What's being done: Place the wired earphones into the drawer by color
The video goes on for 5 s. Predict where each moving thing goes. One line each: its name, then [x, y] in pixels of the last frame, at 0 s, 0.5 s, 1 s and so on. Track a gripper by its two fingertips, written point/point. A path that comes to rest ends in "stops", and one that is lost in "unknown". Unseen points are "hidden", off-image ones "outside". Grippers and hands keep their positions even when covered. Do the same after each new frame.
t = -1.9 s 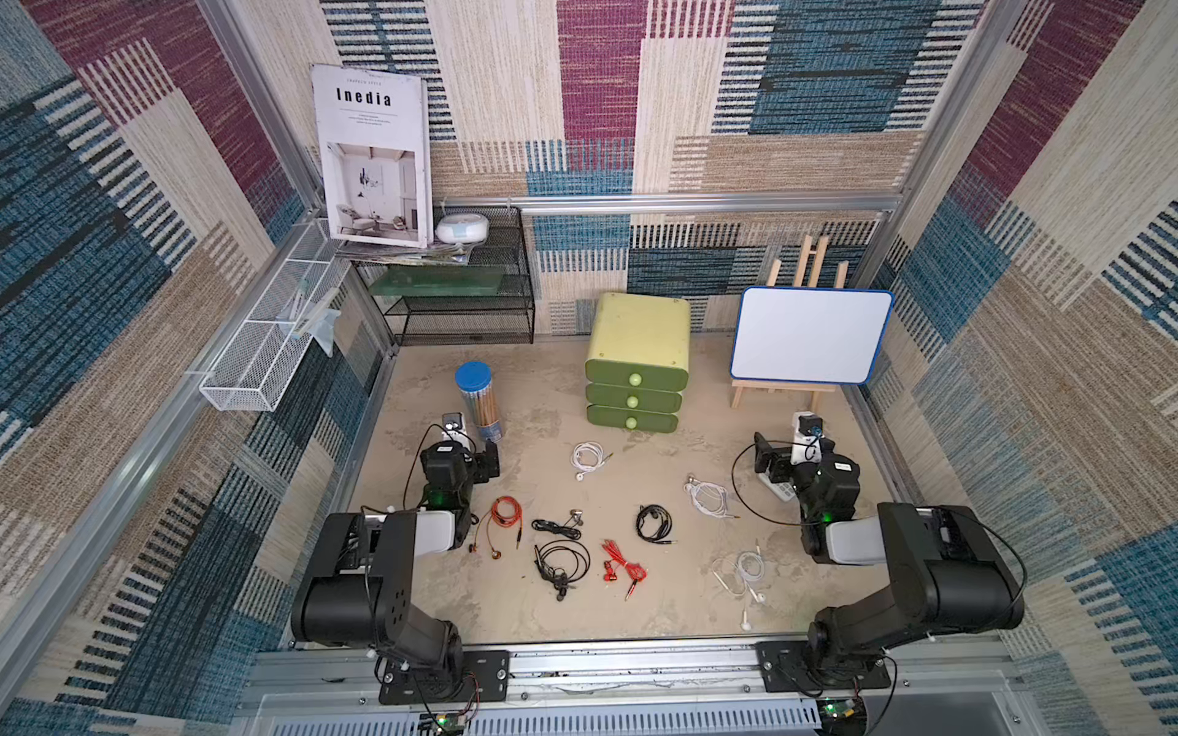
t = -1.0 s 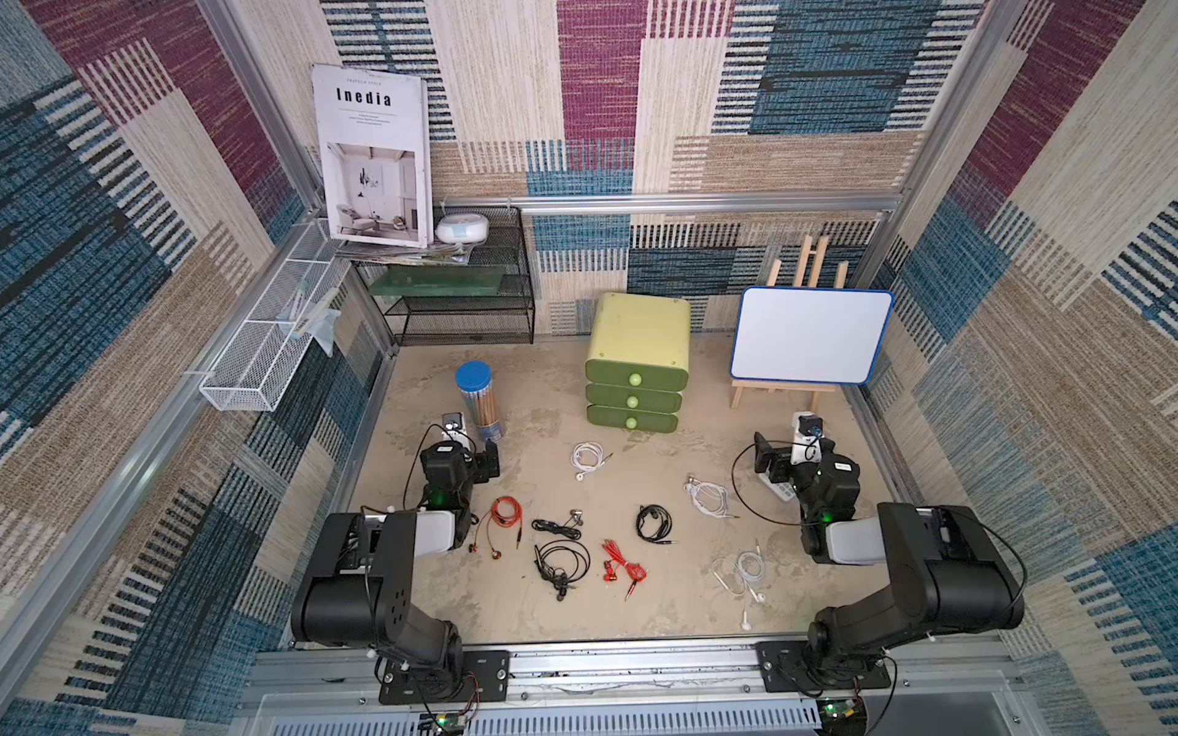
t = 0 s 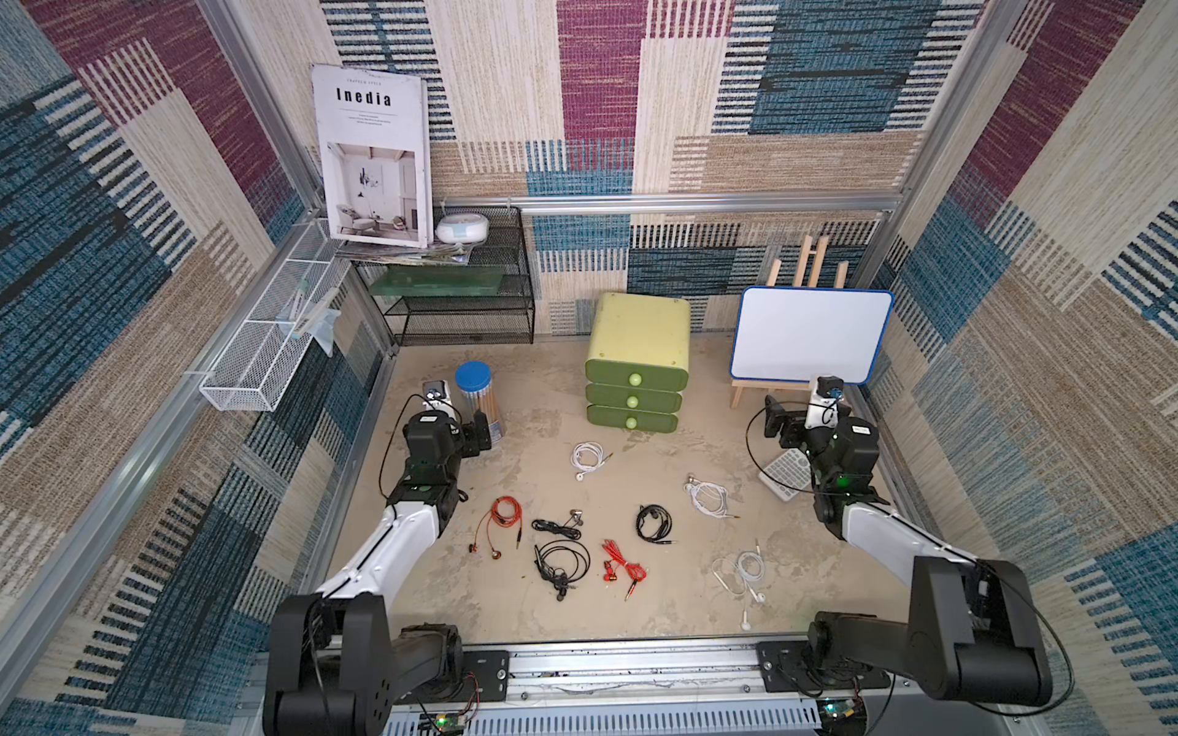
robot's left gripper: [430, 420]/[479, 413] [444, 442]/[488, 426] [521, 434]/[559, 428] [578, 414]/[618, 411] [607, 395]/[644, 390] [621, 387]/[644, 383] [629, 377]/[643, 375] [631, 376]/[642, 374] [626, 387]/[636, 385] [619, 402]/[638, 400] [623, 391]/[644, 388]
robot's right gripper: [768, 397]/[815, 395] [776, 395]/[820, 397] [753, 409]/[789, 404] [745, 418]/[777, 412] stops

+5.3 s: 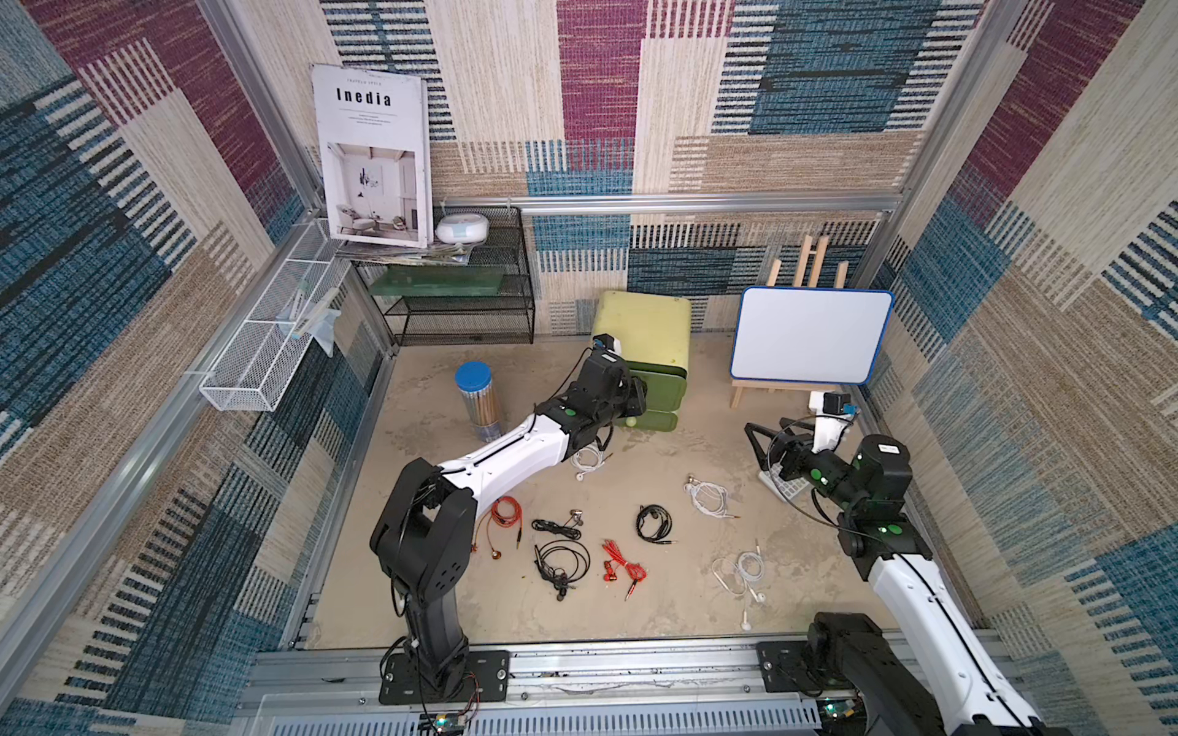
robot's left gripper: [627, 389]/[646, 386] [630, 389]/[641, 388] [627, 406]/[638, 405] [622, 425]/[638, 424] [605, 429]/[636, 427] [550, 467]/[594, 468] [499, 509]/[546, 511] stops
robot's right gripper: [747, 425]/[780, 420] [747, 425]/[780, 420] [746, 426]/[779, 422] [744, 428]/[777, 424] [720, 440]/[749, 435] [671, 503]/[695, 493] [633, 555]/[654, 542] [613, 563]/[630, 552] [612, 562]/[624, 554] [618, 558]/[620, 557] [620, 549]/[622, 548]

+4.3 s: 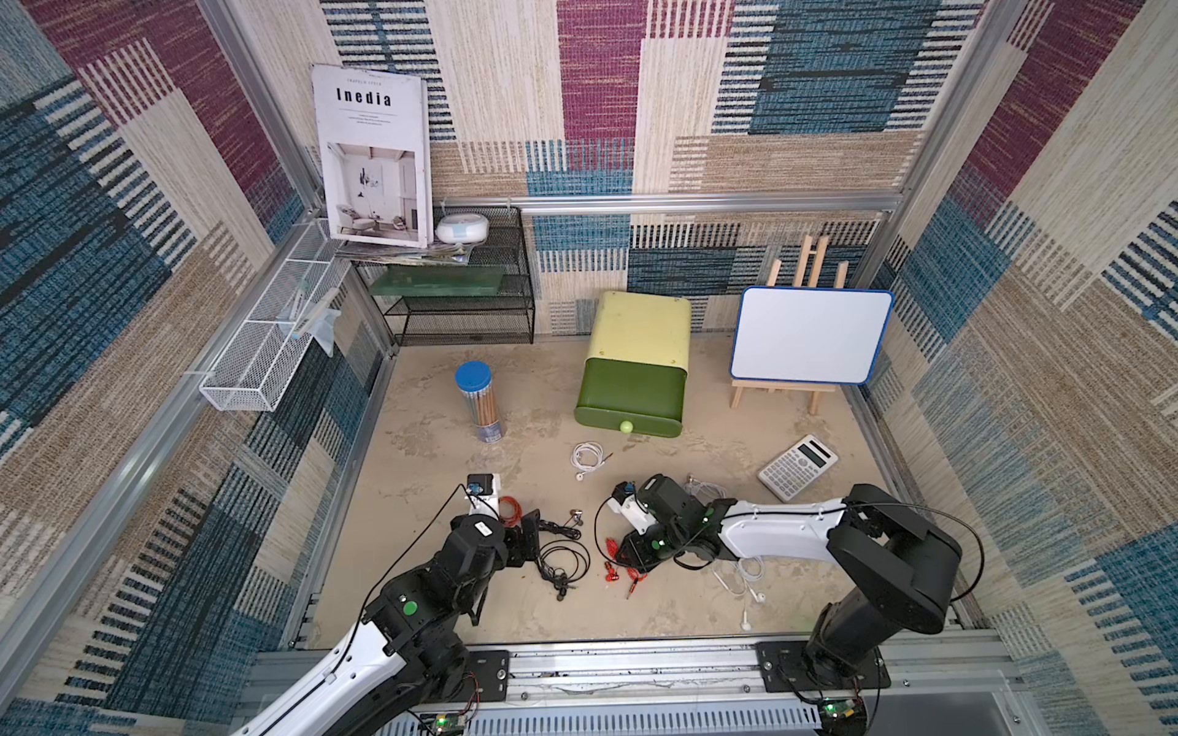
bundled bright red earphones: [622, 567] [624, 551] [626, 535] [636, 468] [642, 420] [642, 401] [642, 383] [640, 381] [635, 394] stops
robot's left gripper: [491, 513]/[538, 513] [491, 512]/[538, 513] [490, 508]/[538, 507] [484, 504]/[535, 503] [474, 509]/[526, 507] [467, 509]/[519, 505] [463, 512]/[517, 507] [462, 512]/[516, 507] [460, 505]/[514, 498] [479, 507]/[528, 498] [500, 502]/[536, 497]
robot's right gripper: [615, 560]/[620, 556] [619, 556]/[621, 554] [623, 529]/[625, 527] [635, 466]/[637, 464] [656, 394]/[659, 392] [659, 364]/[662, 362] [644, 367]/[647, 365] [640, 376]/[648, 369] [652, 384]/[675, 365] [698, 424]/[730, 408] [710, 429]/[743, 414]

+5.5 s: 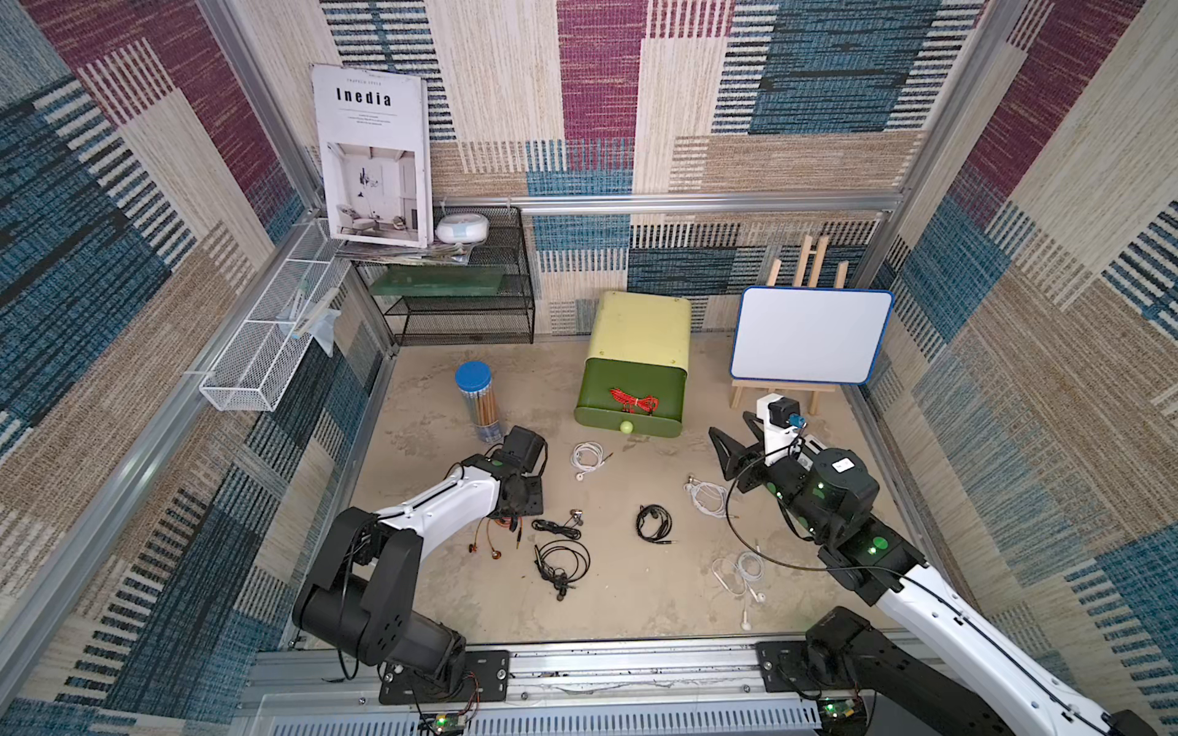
coiled orange-red earphones: [501, 521] [501, 521] [502, 518] hidden hidden [506, 451] [537, 413] [590, 378] [630, 361] [633, 373] [635, 382]
robot's left gripper: [509, 505]/[534, 503] [511, 510]/[531, 508] [519, 506]/[526, 505] [521, 504]/[524, 504] [514, 481]/[516, 481] [512, 458]/[514, 458] [545, 412]/[547, 412] [607, 364]/[609, 365] [636, 359]/[638, 359] [640, 370]/[642, 370] [622, 366]/[650, 368]

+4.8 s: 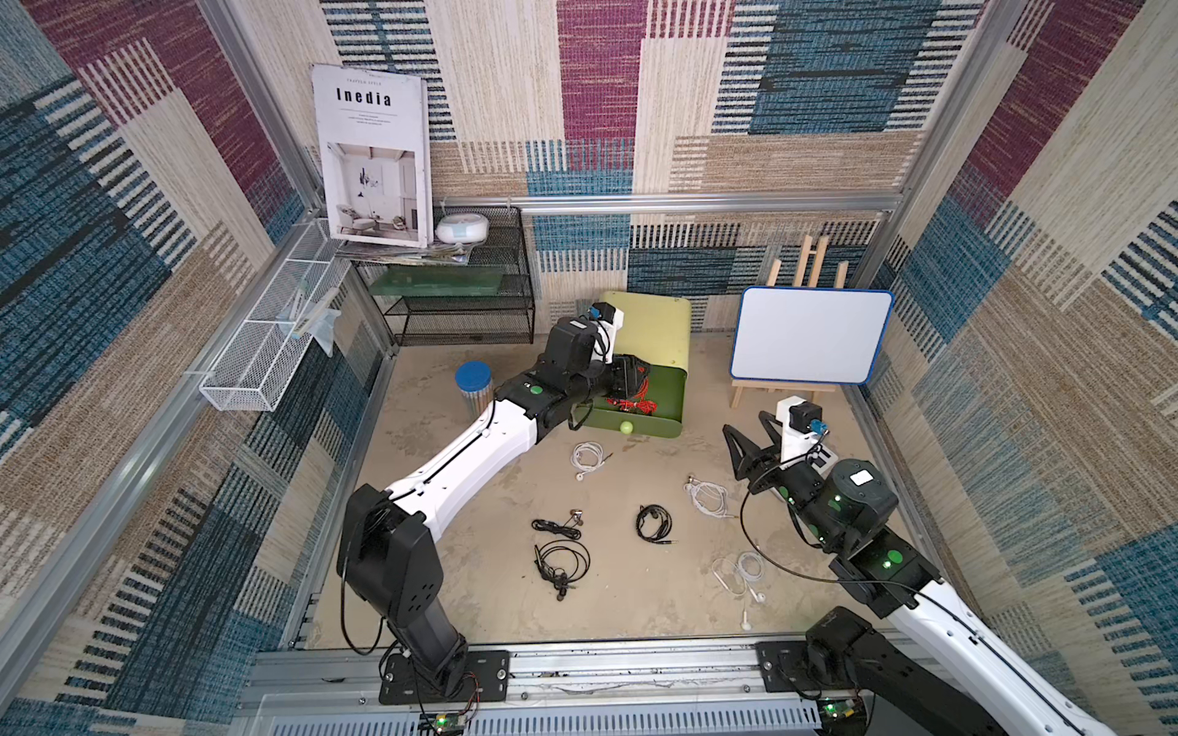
bundled bright red earphones: [631, 405] [631, 405] [631, 405] [631, 405] [631, 405] [631, 403] [633, 394] [637, 385] [638, 379] [639, 372] hidden
robot's left gripper: [631, 367]/[650, 368] [595, 399]/[636, 405] [577, 445]/[618, 450] [600, 439]/[632, 439] [613, 431]/[635, 430] [616, 425]/[635, 424] [619, 412]/[638, 410] [624, 401]/[643, 401] [627, 394]/[645, 394] [629, 388]/[646, 388] [630, 377]/[648, 377]
robot's right gripper: [725, 427]/[759, 415] [709, 431]/[744, 416] [698, 442]/[739, 427] [707, 442]/[750, 430] [712, 443]/[756, 430] [713, 443]/[757, 430] stops

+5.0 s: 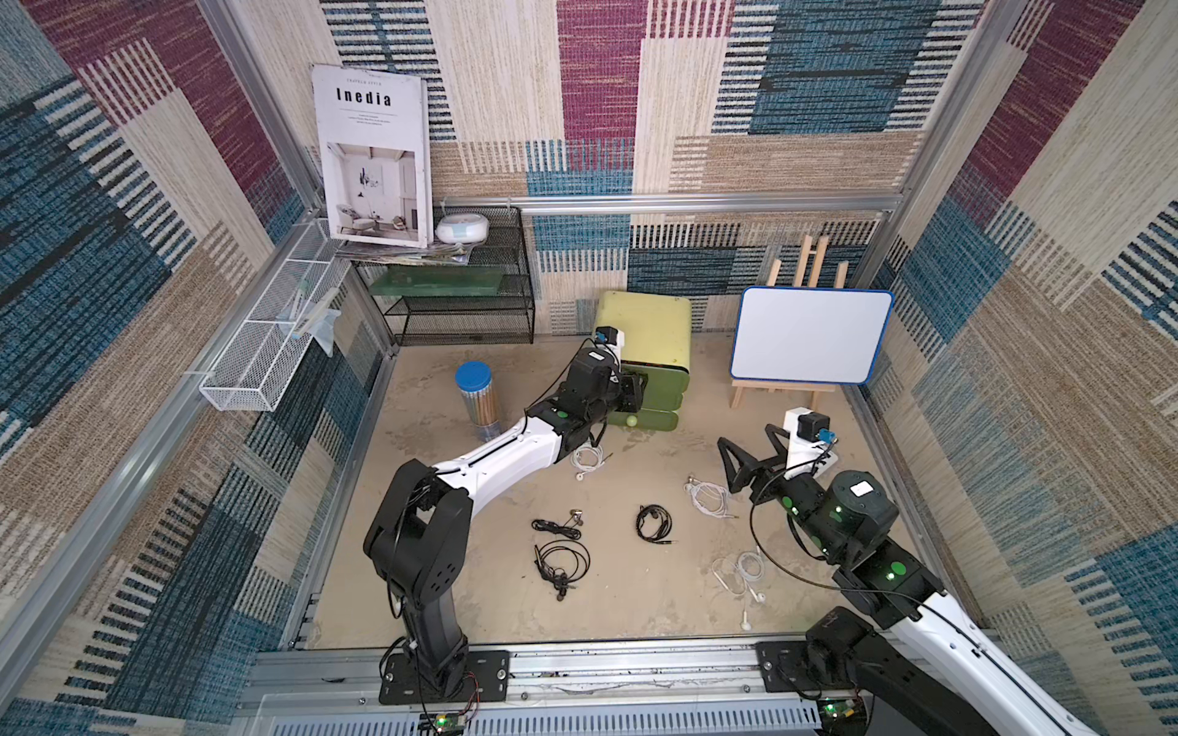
robot's left gripper: [630, 377]/[648, 377] [633, 371]/[651, 372] [620, 390]/[646, 391] [614, 417]/[639, 416] [624, 407]/[644, 405] stops

